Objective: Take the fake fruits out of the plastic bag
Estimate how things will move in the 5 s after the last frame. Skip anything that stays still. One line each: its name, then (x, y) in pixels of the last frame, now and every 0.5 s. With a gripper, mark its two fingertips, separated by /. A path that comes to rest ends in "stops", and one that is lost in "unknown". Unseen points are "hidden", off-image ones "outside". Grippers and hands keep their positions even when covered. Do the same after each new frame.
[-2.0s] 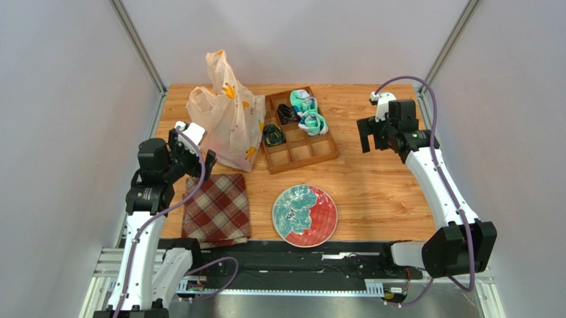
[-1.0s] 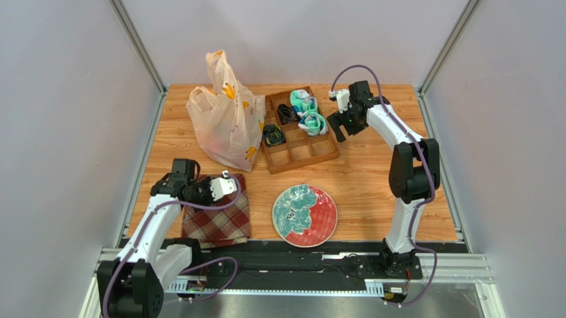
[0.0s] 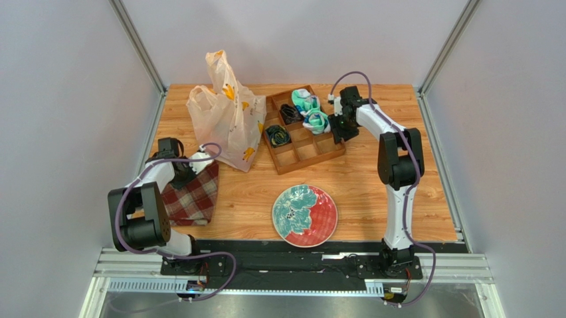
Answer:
plastic bag with banana print: (227, 119) (230, 118) (231, 117) (231, 117) (231, 117) (234, 117) (236, 120) (236, 125) (237, 127) (248, 105) (277, 119)
wooden compartment tray: (301, 129) (326, 131) (339, 131) (339, 131) (343, 129) (360, 122) stops
teal and white socks: (311, 111) (338, 111) hidden (350, 111) (356, 107) (368, 100) stops
black coiled bundle: (290, 114) (318, 115) hidden hidden hidden hidden (350, 107) (350, 107) (350, 107) hidden hidden
dark green coiled bundle: (278, 136) (310, 139) (325, 141) (325, 141) (332, 139) (353, 131) (353, 131) (353, 131) (353, 131) (353, 131) hidden
robot's left gripper: (182, 184)/(182, 184) (187, 179)/(187, 179) (184, 160)/(199, 173) (178, 98)/(197, 102) (206, 96)/(218, 87) (235, 95)/(235, 95) (226, 119)/(226, 119) (226, 139)/(226, 139) (225, 143)/(225, 143) (229, 96)/(229, 96) (239, 85)/(239, 85)
robot's right gripper: (338, 143)/(346, 140) (380, 139)/(391, 139) (338, 130)/(355, 123) (288, 137)/(298, 129) (306, 150)/(315, 145) (319, 127)/(333, 122) (261, 79)/(276, 71) (220, 99)/(237, 92) (203, 103)/(217, 97) (265, 56)/(265, 56) (321, 72)/(321, 72)

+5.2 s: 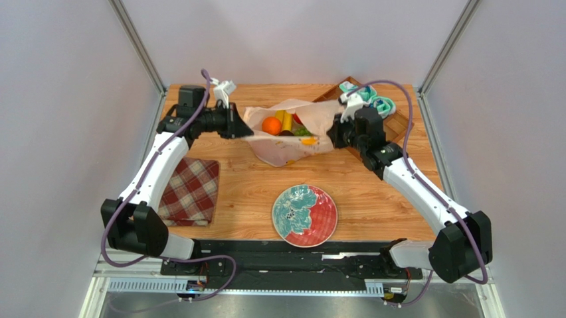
plastic bag with banana print: (290, 132) (289, 142) (288, 142) (287, 145) (287, 155) (284, 162) (283, 170) (282, 175) (281, 175) (280, 174) (277, 166)
dark purple fake plum: (286, 137) (289, 143) (289, 144) hidden hidden hidden hidden hidden hidden (277, 165) (279, 159)
dark red fake apple: hidden (308, 155) (310, 155) (303, 164) (307, 162) (305, 166) (302, 171) (299, 172) (299, 170) (296, 169) (296, 166)
bright red fake apple: hidden (265, 141) (265, 144) (264, 146) (264, 154) (264, 164) (265, 173) (269, 178) (270, 178) (270, 180) hidden
fake orange: (272, 126) (276, 128) (276, 130) (279, 133) (276, 138) (273, 144) hidden hidden hidden hidden (266, 150)
yellow fake bananas: (284, 122) (284, 130) (283, 129) (276, 142) (271, 149) (268, 156) (267, 163) stops
green fake grapes: (302, 132) hidden hidden hidden hidden hidden hidden hidden hidden hidden (282, 163)
robot's left gripper: (252, 131)/(252, 131) (251, 151)/(251, 151) (250, 157)/(250, 157) (249, 160)/(249, 160) (242, 181)/(242, 181) (244, 193)/(244, 193) (252, 220)/(252, 220) (254, 224)/(254, 224) (255, 224)/(255, 224) (254, 220)/(254, 220) (250, 186)/(250, 186)
robot's right gripper: (329, 132)/(329, 132) (327, 141)/(341, 132) (294, 157)/(298, 153) (283, 165)/(290, 160) (277, 159)/(294, 153) (275, 161)/(293, 156) (270, 169)/(288, 168) (268, 174)/(286, 173) (267, 163)/(286, 164) (267, 164)/(282, 164) (268, 160)/(279, 152)

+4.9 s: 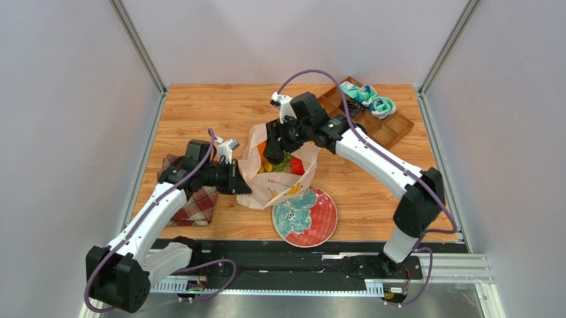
plastic bag with banana print: (279, 167) (272, 160) (271, 159) (271, 161) (266, 166) (265, 172) (264, 184) stops
dark purple fake plum: (274, 154) (297, 188) (300, 205) (308, 214) (304, 226) (311, 218) hidden (302, 216) (291, 217) (305, 217) (306, 215)
dark red fake apple: (296, 166) hidden (293, 165) (293, 166) (293, 167) hidden hidden (263, 189) (260, 188) (255, 180) (285, 165)
bright red fake apple: hidden hidden hidden hidden (250, 173) (248, 180) (243, 193) (247, 193) (246, 193) (243, 191) (241, 189)
fake orange: (266, 150) (264, 152) (263, 152) (261, 150) (260, 148) hidden (256, 163) (257, 165) hidden hidden (256, 160)
yellow fake bananas: (267, 164) (265, 160) (265, 159) (262, 161) (261, 162) hidden hidden hidden hidden hidden (256, 174)
green fake grapes: (283, 164) (280, 160) (281, 159) (280, 160) (279, 163) hidden hidden hidden hidden hidden (270, 178)
robot's left gripper: (251, 191)/(251, 191) (237, 164)/(237, 164) (234, 142)/(234, 142) (230, 176)/(230, 176) (235, 197)/(235, 197) (233, 204)/(233, 204) (230, 200)/(230, 200) (231, 201)/(231, 201) (232, 202)/(232, 202) (232, 199)/(232, 199) (232, 193)/(232, 193)
robot's right gripper: (265, 155)/(277, 149) (301, 189)/(303, 171) (309, 221)/(309, 203) (307, 221)/(312, 197) (264, 166)/(268, 148) (254, 175)/(263, 166) (250, 222)/(255, 209) (251, 193)/(265, 177) (248, 195)/(267, 181) (247, 187)/(258, 176) (293, 155)/(303, 138)

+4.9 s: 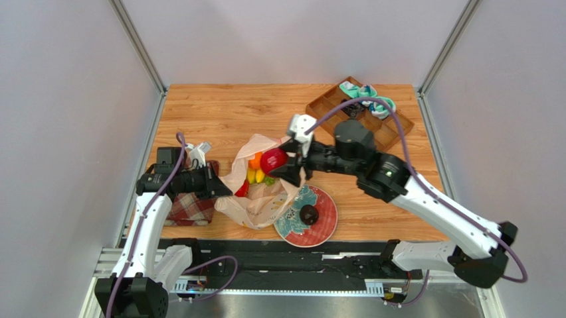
dark purple fake plum: (309, 215) (296, 218) (301, 220) (289, 214) (302, 226) (307, 230) stops
dark red fake apple: (274, 161) (336, 182) (318, 204) (318, 203) (307, 201) (314, 209) stops
bright red fake apple: (241, 189) (241, 189) (241, 188) (241, 188) (241, 188) (241, 188) (240, 188) (240, 189) (239, 186) (239, 187) (244, 158)
robot's right gripper: (271, 169)/(278, 150) (329, 184)/(342, 178) (311, 202)/(323, 196) (310, 202)/(325, 195) (315, 193)/(330, 184) (284, 146)/(296, 135) (249, 180)/(259, 170) (237, 182)/(251, 172) (232, 186)/(251, 175) (230, 189)/(244, 179) (241, 167)/(251, 151)

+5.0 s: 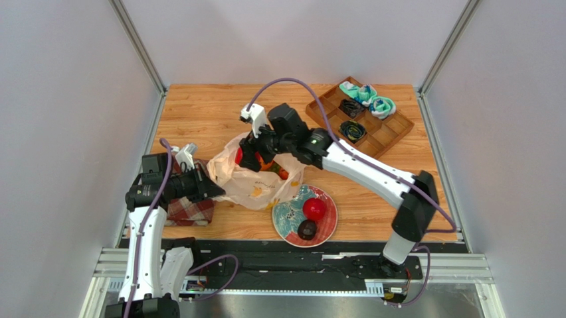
plastic bag with banana print: (256, 174) (256, 195) (252, 151) (249, 128) (249, 128) (249, 131) (247, 134) (247, 135) (244, 142) (246, 147) (248, 130)
bright red fake apple: (244, 158) (264, 180) (255, 113) (271, 129) (293, 152) (295, 191) (291, 225) (292, 222) (290, 211) stops
fake orange: (265, 163) (269, 195) hidden (270, 116) (268, 116) (266, 117) (265, 119) (264, 119) hidden (262, 129) (262, 121)
yellow fake bananas: hidden hidden hidden (257, 130) (251, 126) (249, 127) (248, 129) stops
green fake grapes: (275, 168) hidden hidden hidden hidden hidden hidden hidden hidden (255, 142) hidden
red fake strawberry: (282, 174) hidden hidden (256, 117) (253, 119) (252, 120) (250, 122) stops
robot's left gripper: (225, 191)/(225, 191) (227, 185)/(227, 185) (214, 139)/(214, 139) (211, 143)/(211, 143) (217, 161)/(217, 161) (219, 167)/(219, 167) (219, 172)/(219, 172) (220, 172)/(220, 172) (224, 184)/(224, 184) (225, 187)/(225, 187) (219, 152)/(219, 152)
robot's right gripper: (240, 165)/(251, 150) (262, 191)/(269, 173) (246, 127)/(259, 111) (275, 102)/(289, 89) (283, 159)/(293, 144) (298, 197)/(301, 177) (293, 235)/(288, 216) (290, 235)/(284, 210) (260, 163)/(266, 133) (261, 93)/(280, 74) (267, 66)/(267, 66)

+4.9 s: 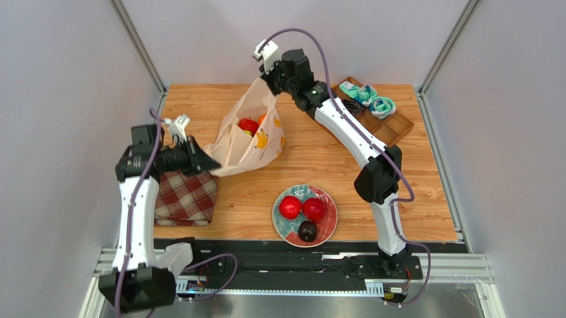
plastic bag with banana print: (249, 134) (244, 114) (262, 164) (262, 171) (262, 173) (259, 177) (258, 182) (257, 184) (253, 180) stops
fake orange: (262, 121) hidden (287, 161) hidden hidden hidden hidden hidden hidden hidden hidden
yellow fake bananas: (248, 133) hidden (254, 161) (256, 176) (257, 177) (256, 180) hidden (256, 201) (255, 185) stops
red fake strawberry: (249, 126) hidden (270, 163) (272, 179) (271, 178) (273, 174) (274, 174) (273, 174) (272, 179) hidden (264, 177)
robot's left gripper: (221, 165)/(221, 165) (201, 70)/(201, 70) (225, 192)/(225, 192) (227, 192)/(227, 192) (228, 194)/(228, 194) (233, 209)/(233, 209) (234, 215)/(234, 215) stops
robot's right gripper: (267, 77)/(267, 77) (284, 44)/(285, 44) (291, 169)/(302, 153) (249, 160)/(250, 154) (254, 181)/(255, 180) (275, 157)/(284, 153) (261, 175)/(278, 167) (246, 207)/(260, 192) (261, 177)/(277, 167) (265, 178)/(283, 169) (267, 179)/(275, 174)

